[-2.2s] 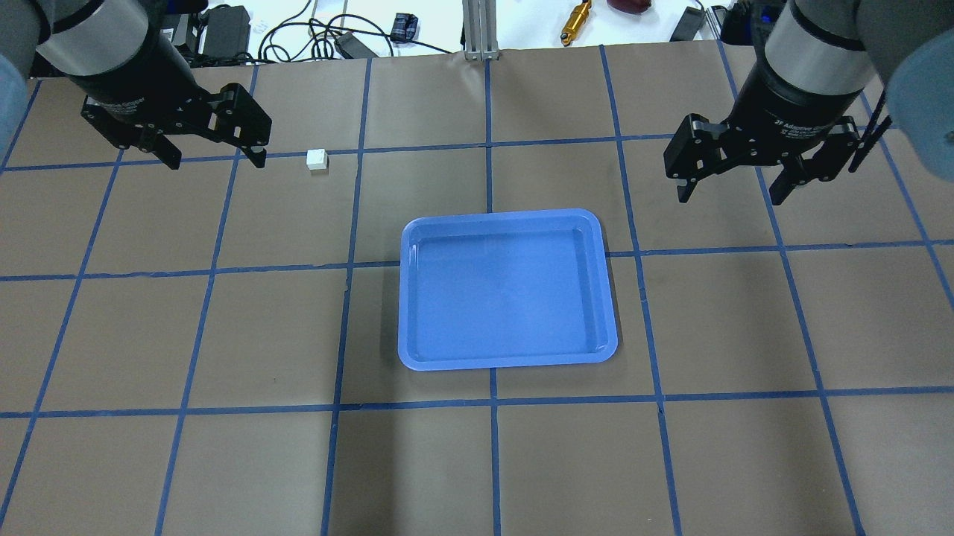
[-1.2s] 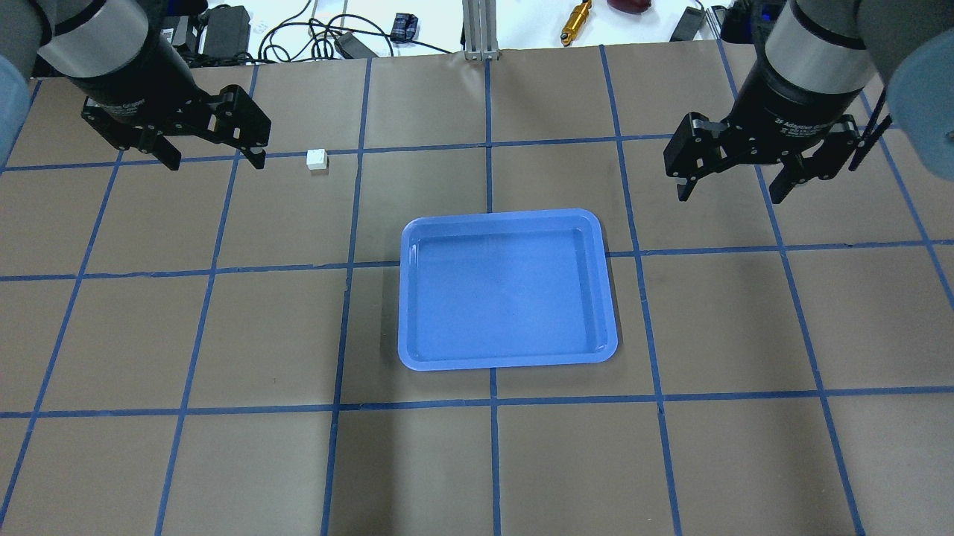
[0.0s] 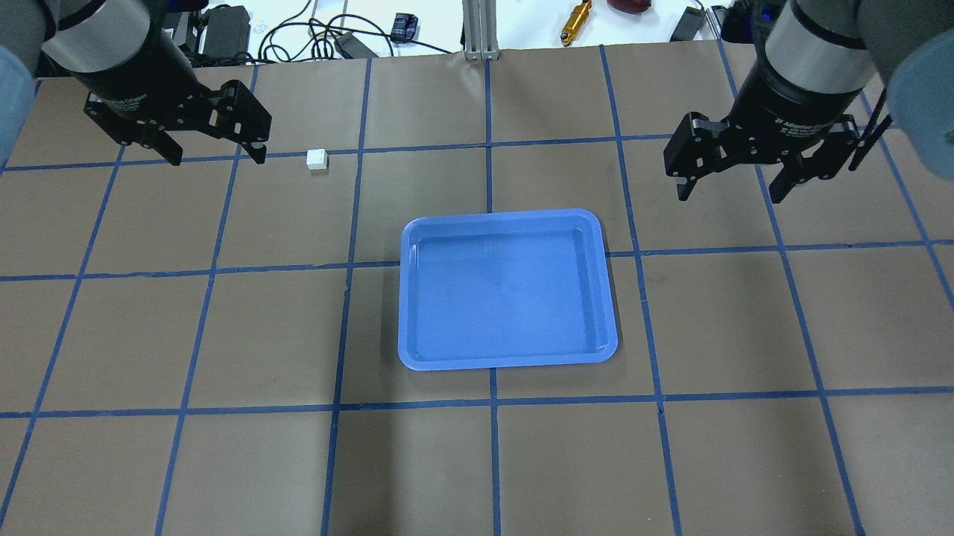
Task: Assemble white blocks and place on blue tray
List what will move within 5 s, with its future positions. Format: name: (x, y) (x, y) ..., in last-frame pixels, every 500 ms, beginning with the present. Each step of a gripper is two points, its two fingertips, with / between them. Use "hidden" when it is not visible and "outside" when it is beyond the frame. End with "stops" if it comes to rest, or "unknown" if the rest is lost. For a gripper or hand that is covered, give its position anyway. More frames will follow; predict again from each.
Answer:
robot's left gripper: (185, 159)/(261, 156) (219, 138)/(286, 137) (239, 109)/(297, 115) (244, 104)/(283, 128) (271, 115)/(285, 150) (299, 122)/(296, 160) (310, 128)/(302, 166) (314, 135)/(306, 171) (317, 142)/(309, 178) (318, 147)/(310, 180) (319, 152)/(313, 176)
robot's right gripper: (683, 195)/(767, 198) (683, 195)/(767, 198) (682, 195)/(766, 198) (688, 183)/(763, 170) (718, 163)/(772, 149) (736, 136)/(771, 111) (742, 125)/(759, 95) (740, 138)/(746, 104) (730, 140)/(734, 106) (725, 146)/(727, 114) (718, 152)/(719, 118)

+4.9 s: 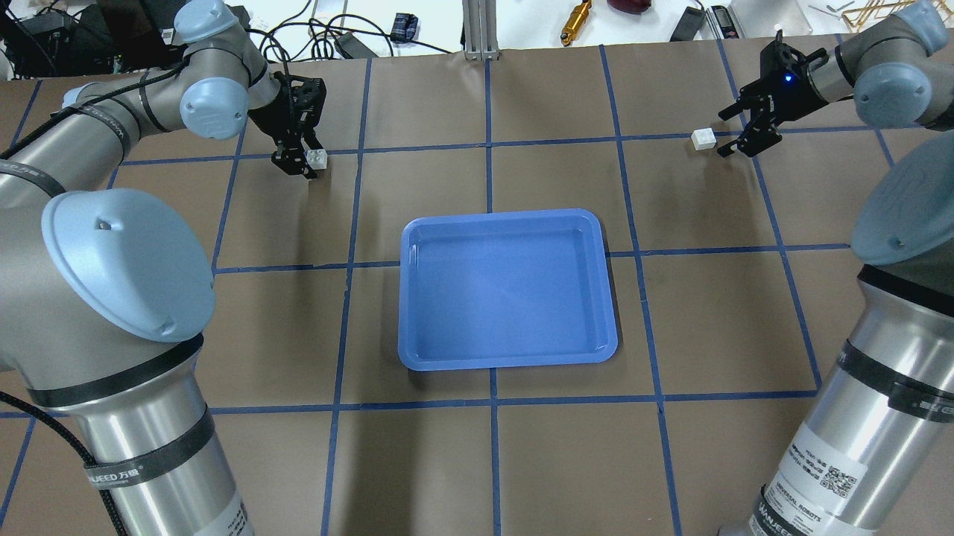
white block: (317, 161) (317, 156) (323, 149) (341, 176) (380, 203) (419, 232) (454, 260) (471, 278) (482, 292) (484, 299) (486, 307)
white block: (704, 138) (704, 138) (704, 138) (703, 138) (701, 130) (693, 126) (681, 131) (652, 164) (621, 198) (585, 228) (560, 250)
robot's left gripper: (319, 150)/(313, 177) (318, 151)/(315, 165) (326, 145)/(322, 161) (342, 171)/(338, 189) (380, 197)/(376, 216) (424, 221)/(421, 240) (454, 255)/(453, 274) (474, 277)/(475, 296) (481, 286)/(482, 304) (484, 293)/(485, 312) (486, 301)/(486, 319)
robot's right gripper: (719, 151)/(720, 118) (714, 151)/(716, 117) (709, 149)/(709, 115) (705, 145)/(706, 120) (705, 138)/(705, 124) (706, 128)/(706, 113) (688, 139)/(687, 125) (656, 172)/(656, 157) (625, 210)/(624, 194) (590, 240)/(588, 222) (561, 263)/(561, 245)

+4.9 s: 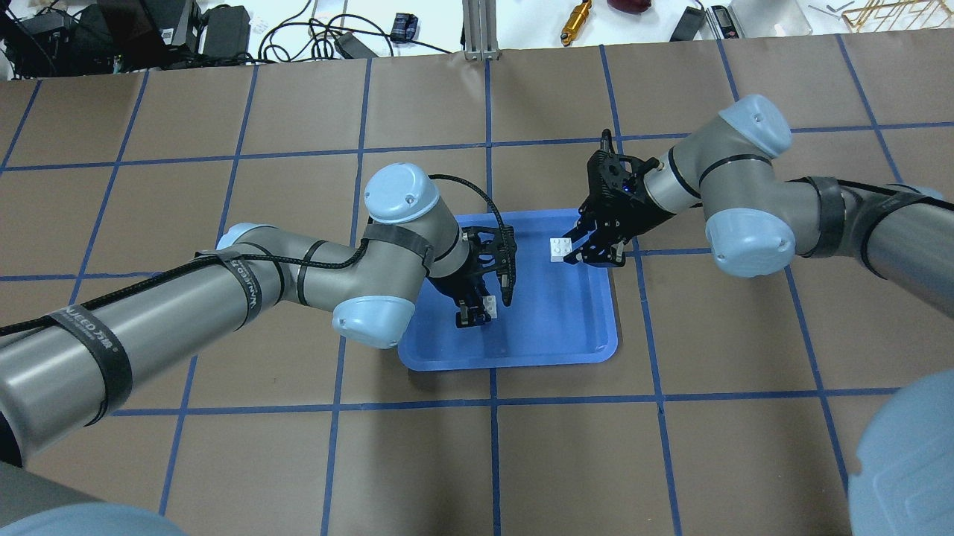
white block: (562, 249) (550, 258) (538, 267) (530, 278) (528, 288) (526, 295) (521, 300) (519, 306) (517, 310) (508, 311) (507, 311)
robot's left gripper: (486, 300)/(486, 319) (485, 298)/(486, 321) (486, 291)/(486, 326) (482, 286)/(482, 320) (461, 283)/(462, 312) (460, 312)/(460, 312) (467, 312)/(467, 312) stops
robot's right gripper: (565, 260)/(564, 242) (544, 273)/(544, 254) (536, 280)/(535, 261) (535, 288)/(534, 269) (533, 299)/(533, 280) (529, 307)/(529, 288) (523, 312)/(523, 293) (523, 317)/(523, 299) (523, 321)/(523, 302) (514, 321)/(514, 303) (511, 322)/(512, 304)

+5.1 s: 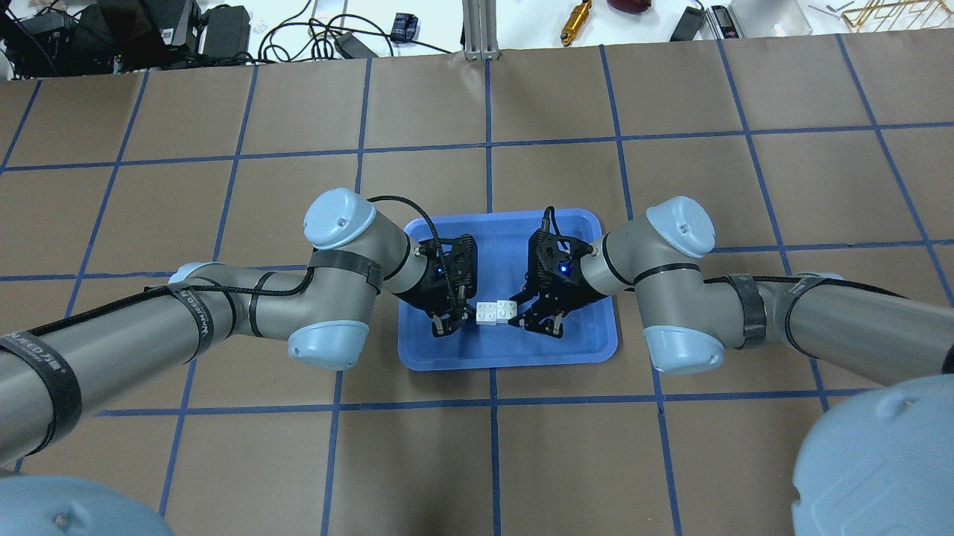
robot's left gripper: (473, 316)/(473, 316) (473, 316)/(473, 316) (473, 316)/(473, 316) (473, 315)/(473, 315) (471, 303)/(471, 303) (455, 263)/(455, 266) (434, 199)/(440, 226) (360, 161)/(381, 199) (258, 176)/(312, 203) (193, 172)/(270, 182) (167, 147)/(247, 155)
robot's right gripper: (511, 322)/(512, 304) (512, 323)/(512, 305) (513, 332)/(514, 305) (511, 333)/(515, 298) (511, 327)/(523, 281) (522, 308)/(547, 267) (549, 255)/(598, 236) (601, 192)/(667, 190) (657, 190)/(735, 196) (678, 199)/(764, 207) (679, 199)/(766, 207)

